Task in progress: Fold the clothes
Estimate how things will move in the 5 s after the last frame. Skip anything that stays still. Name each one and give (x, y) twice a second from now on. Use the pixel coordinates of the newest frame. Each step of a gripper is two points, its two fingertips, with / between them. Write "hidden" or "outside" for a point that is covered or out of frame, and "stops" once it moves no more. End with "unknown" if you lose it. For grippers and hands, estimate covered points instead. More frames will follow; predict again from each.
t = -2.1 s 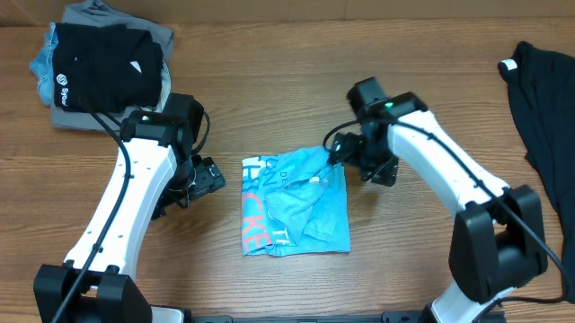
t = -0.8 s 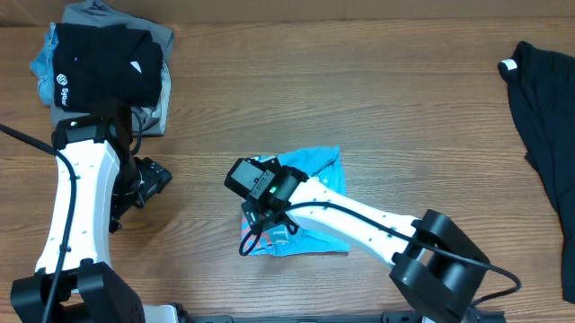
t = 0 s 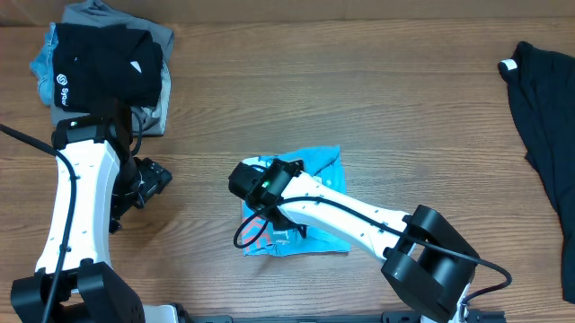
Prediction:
light blue printed T-shirt: (296, 204) (297, 205) (299, 205) (300, 205) (301, 205) (301, 205) (303, 205) (312, 201) (321, 196) stops
robot's right gripper: (311, 214)/(312, 214) (332, 220)/(335, 220) (344, 229)/(359, 229) (353, 222)/(389, 227) (312, 191)/(342, 187) (330, 188)/(351, 184) (327, 187)/(346, 183) (336, 186)/(337, 186) (360, 177)/(362, 177) (392, 174)/(415, 180) (370, 161)/(387, 167)

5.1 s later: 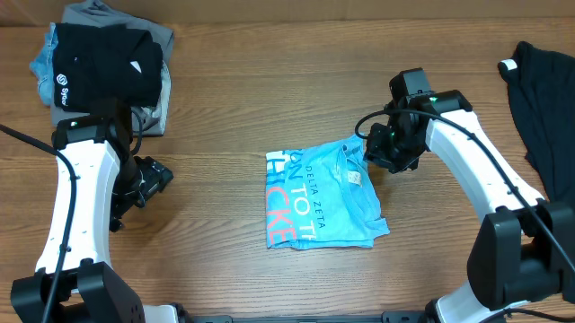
light blue printed T-shirt: (323, 196) (323, 196) (323, 196) (323, 196) (334, 193) (340, 192) (340, 192) (340, 192) (349, 196) (356, 198) (356, 198)
robot's right gripper: (365, 159)/(378, 164) (320, 160)/(344, 162) (333, 160)/(356, 163) (350, 166)/(355, 167) (376, 168)/(400, 173) (402, 175)/(426, 183) (374, 174)/(395, 179) (382, 196)/(384, 196) (400, 205)/(420, 211) (424, 205)/(434, 209) (346, 191)/(352, 192)

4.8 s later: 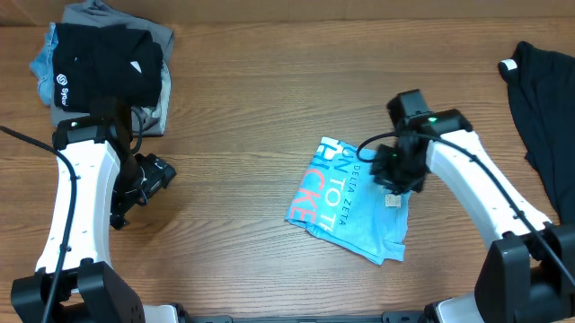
light blue printed T-shirt: (356, 198) (356, 198) (356, 198) (356, 198) (356, 198) (356, 198) (356, 198) (356, 198) (357, 199) (351, 192) (303, 153)
robot's left gripper: (130, 223)/(164, 187) (131, 222)/(165, 187) (132, 222)/(166, 187) (133, 220)/(167, 186) (133, 221)/(167, 186) (143, 208)/(178, 176) (238, 174)/(277, 164) (280, 179)/(314, 172) (306, 187)/(336, 178) (324, 196)/(326, 196) (294, 169)/(296, 169)
robot's right gripper: (372, 182)/(381, 185) (315, 216)/(319, 217) (311, 240)/(312, 240) (310, 203)/(313, 203) (312, 231)/(312, 231) (328, 230)/(329, 231) (343, 190)/(385, 207) (350, 191)/(393, 208) (350, 190)/(393, 207) (352, 192)/(395, 208) (355, 194)/(399, 210)

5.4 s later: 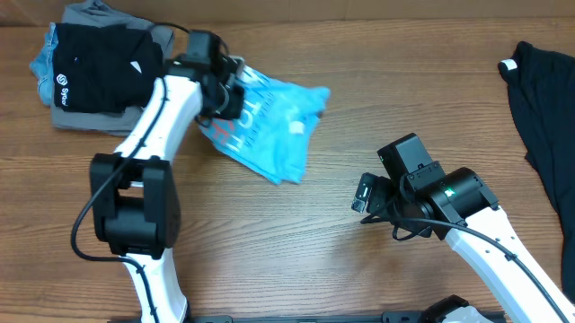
light blue printed T-shirt: (265, 121) (194, 91) (148, 72) (143, 71) (143, 71) (143, 71) (143, 71) (143, 71) (143, 71) (139, 67) (127, 61)
robot's left gripper: (233, 108)/(236, 108) (159, 66)/(164, 67) (111, 20)/(120, 20) (62, 44)/(104, 39) (86, 83)/(118, 75) (103, 87)/(123, 82) (96, 74)/(115, 68) (96, 68)/(116, 63) (112, 69)/(127, 67) (109, 55)/(109, 55) (94, 35)/(94, 35)
robot's right gripper: (359, 200)/(403, 216) (362, 205)/(408, 222) (363, 207)/(408, 223) (363, 208)/(409, 224) (364, 208)/(410, 225) (363, 208)/(409, 224) (363, 207)/(408, 223) (363, 209)/(409, 225) stops

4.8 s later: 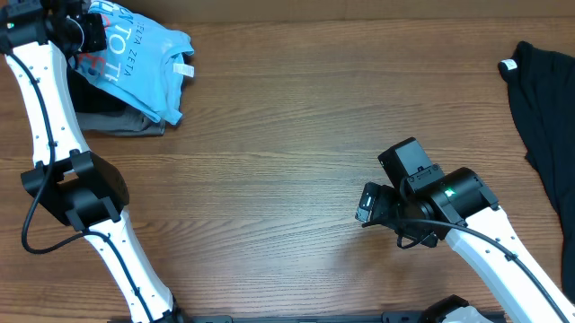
light blue printed T-shirt: (133, 60) (118, 63) (96, 61) (137, 74) (137, 74) (137, 74) (136, 73) (132, 65) (125, 48) (111, 49) (110, 61)
robot's left gripper: (101, 34)/(101, 34) (68, 40)/(68, 40) (38, 42)/(41, 41) (39, 60)/(62, 52) (66, 54)/(92, 44) (94, 52)/(121, 46) (105, 60)/(111, 59) (102, 36)/(102, 36) (101, 14)/(101, 14) (73, 20)/(73, 20) (36, 51)/(64, 42)

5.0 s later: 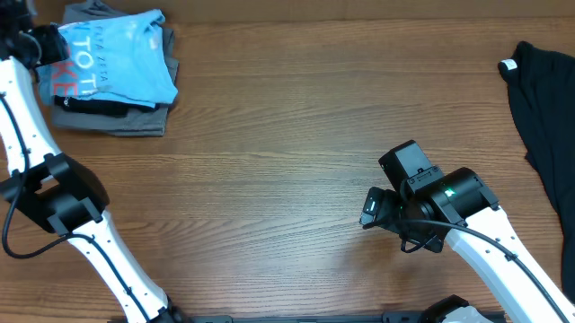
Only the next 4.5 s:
robot's left gripper: (36, 51)/(64, 42) (44, 46)/(66, 35) (65, 31)/(70, 29) (65, 56)/(80, 48) (14, 29)/outside (52, 91)/(101, 64) (108, 205)/(172, 203) (147, 224)/(199, 225) (142, 232)/(191, 224) (139, 232)/(190, 224)
robot's right gripper: (369, 217)/(416, 234) (368, 217)/(415, 234) (368, 215)/(414, 232) (369, 217)/(415, 234) (367, 206)/(412, 223) (375, 184)/(422, 200) (410, 217)/(451, 233) (398, 177)/(434, 195) (401, 184)/(439, 203) (423, 185)/(461, 210)

